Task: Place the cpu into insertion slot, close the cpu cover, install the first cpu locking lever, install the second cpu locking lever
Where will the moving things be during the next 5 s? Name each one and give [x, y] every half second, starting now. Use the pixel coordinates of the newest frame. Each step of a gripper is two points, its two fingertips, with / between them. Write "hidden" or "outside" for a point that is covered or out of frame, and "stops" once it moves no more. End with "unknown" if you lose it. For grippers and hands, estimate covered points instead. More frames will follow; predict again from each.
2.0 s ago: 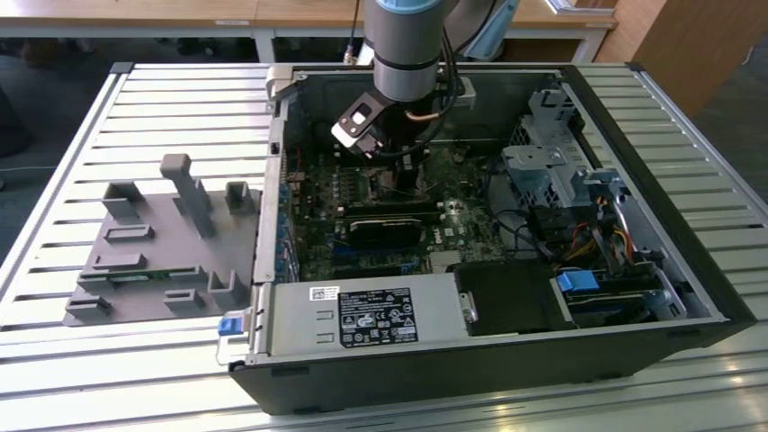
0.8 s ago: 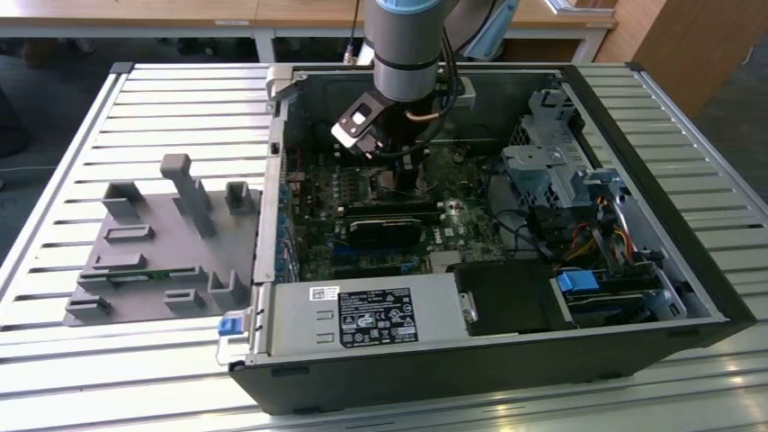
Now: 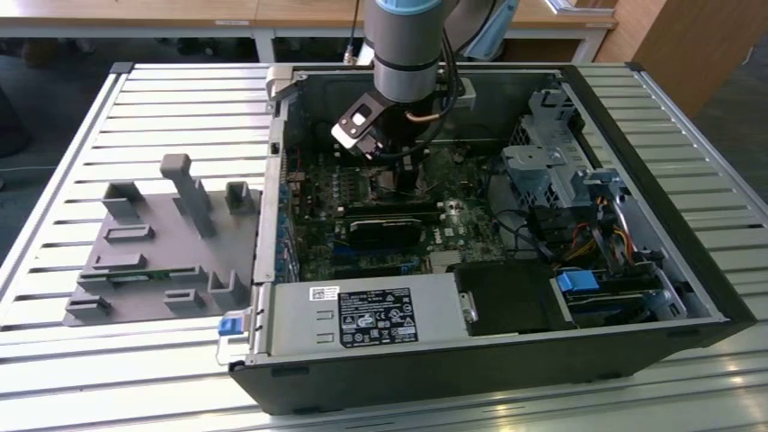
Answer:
gripper: [407, 218]/[401, 193] [407, 218]/[401, 193] [407, 217]/[401, 195] [407, 217]/[401, 195] [407, 217]/[401, 194] [407, 218]/[401, 193] [407, 217]/[401, 191] [408, 215]/[401, 189] [407, 212]/[402, 191] [406, 206]/[403, 196] [405, 203]/[404, 199]

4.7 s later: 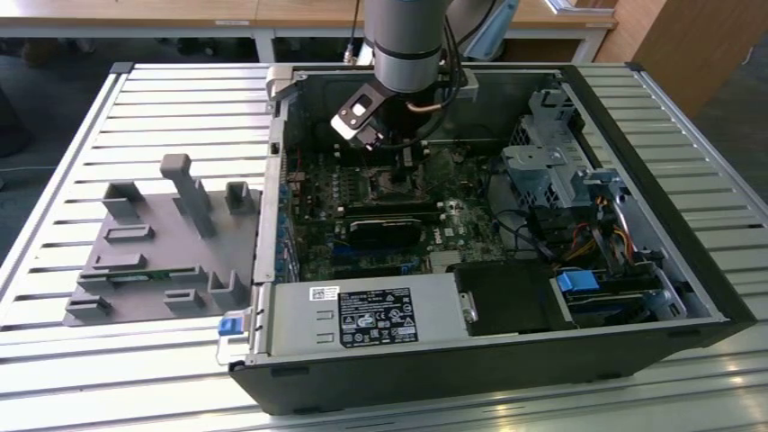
gripper: [406, 206]/[403, 196] [405, 201]/[404, 200] [405, 201]/[404, 200] [405, 200]/[404, 199] [405, 200]/[404, 199] [405, 199]/[404, 198] [405, 199]/[405, 198] [405, 198]/[405, 197] [405, 194]/[405, 193] [406, 183]/[406, 182] [406, 175]/[406, 174]

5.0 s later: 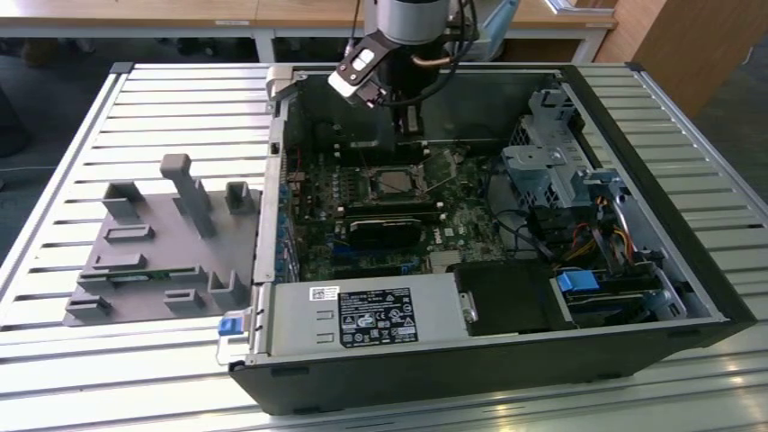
gripper: [406, 175]/[406, 174] [407, 177]/[407, 176] [408, 182]/[408, 181] [418, 181]/[417, 180] [428, 179]/[428, 178] [434, 178]/[434, 177] [439, 176]/[439, 175] [441, 175]/[440, 174] [448, 175]/[448, 174] [454, 174]/[453, 173] [457, 174]/[457, 173]

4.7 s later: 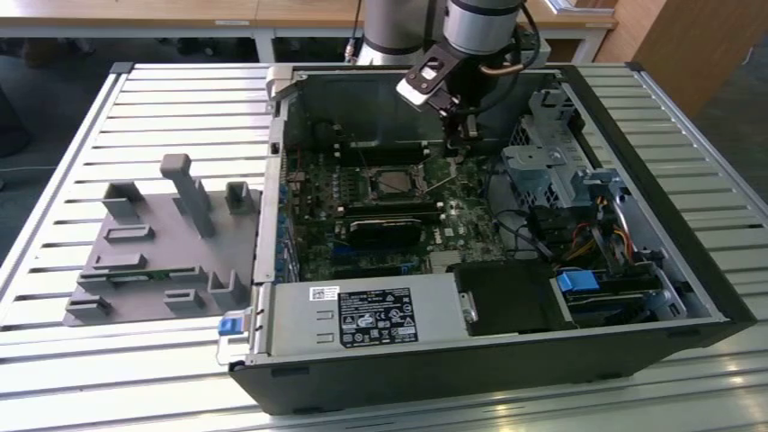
gripper: [455, 174]/[455, 173] [460, 174]/[459, 173] [463, 172]/[463, 171] [466, 172]/[465, 171] [469, 172]/[469, 171] [474, 172]/[474, 171] [475, 174]/[474, 173] [474, 177]/[473, 176] [472, 177]/[471, 176] [466, 178]/[465, 177] [457, 179]/[457, 178]

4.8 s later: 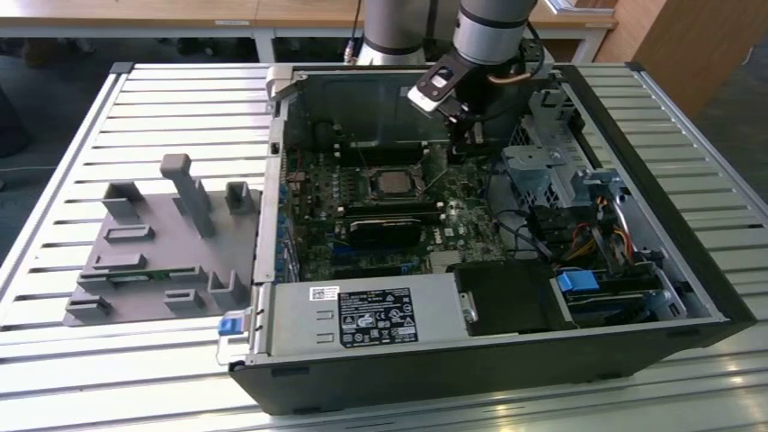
metal CPU socket cover: [432, 167] [423, 170] [414, 174] [405, 177] [397, 180] stops
gripper: [461, 179]/[460, 178] [452, 180]/[451, 179] [442, 181]/[442, 180] [434, 182]/[434, 181] [428, 184]/[428, 183] [424, 185]/[423, 184] [420, 186]/[420, 185] [417, 186]/[416, 185] [412, 187]/[412, 186] [408, 187]/[408, 186] [405, 188]/[405, 187]

